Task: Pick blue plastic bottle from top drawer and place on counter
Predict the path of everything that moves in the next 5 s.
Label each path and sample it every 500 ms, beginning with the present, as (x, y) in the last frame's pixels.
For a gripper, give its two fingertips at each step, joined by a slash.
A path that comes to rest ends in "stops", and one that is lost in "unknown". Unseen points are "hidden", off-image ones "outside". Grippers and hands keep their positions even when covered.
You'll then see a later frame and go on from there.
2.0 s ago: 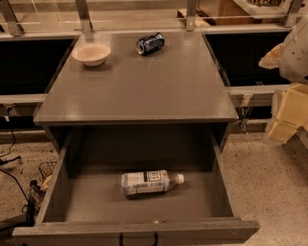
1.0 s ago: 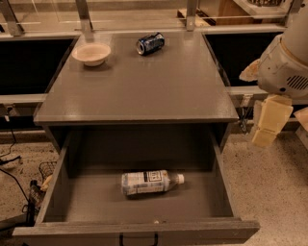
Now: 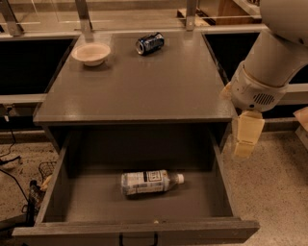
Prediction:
robot gripper with yellow fingers: (240, 159)/(220, 95) (236, 166)/(214, 101) (228, 180)/(204, 112) (218, 186)/(195, 118) (206, 177)/(190, 114) (201, 176)/(186, 115) (202, 182)/(187, 118) (191, 190)/(177, 129) (188, 191)/(176, 130) (179, 191)/(171, 133) (178, 193)/(169, 135)

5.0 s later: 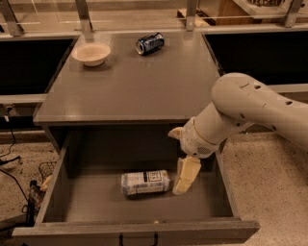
robot gripper with yellow fingers: (178, 193)/(169, 135) (172, 202)/(162, 144) (167, 203)/(159, 146) (162, 203)/(156, 149) (160, 204)/(154, 149) (156, 205)/(151, 153) (153, 206)/(149, 156) (152, 206)/(148, 157) (151, 206)/(148, 160) (149, 200)/(146, 167) (147, 195)/(146, 172)

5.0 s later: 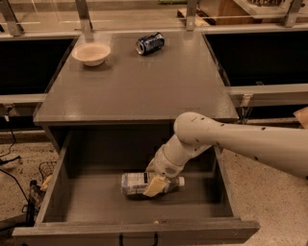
clear plastic bottle with blue and white label: (152, 183) (152, 183) (152, 183) (148, 181) (148, 176) (151, 170) (154, 165) (160, 152) (163, 138) (160, 121) (158, 109)
robot gripper with yellow fingers: (147, 195)/(146, 172) (147, 194)/(146, 172) (147, 194)/(146, 172) (144, 193)/(143, 169) (145, 190)/(143, 163) (147, 185)/(144, 157) (150, 181)/(147, 152) (154, 167)/(152, 138) (157, 154)/(155, 124) (154, 136)/(153, 106) (152, 124)/(152, 95)

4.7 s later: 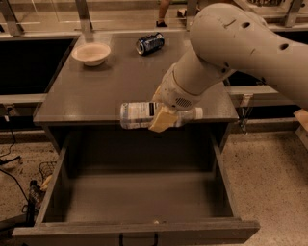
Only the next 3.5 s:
clear plastic bottle with blue and white label: (159, 115) (157, 107) (155, 98) (147, 97) stops
robot gripper with yellow fingers: (154, 130)/(153, 100) (152, 121)/(151, 93) (150, 112)/(150, 86) (143, 110)/(143, 84) (141, 109)/(141, 84) (141, 109)/(141, 84) (141, 109)/(141, 84) (142, 111)/(142, 81)

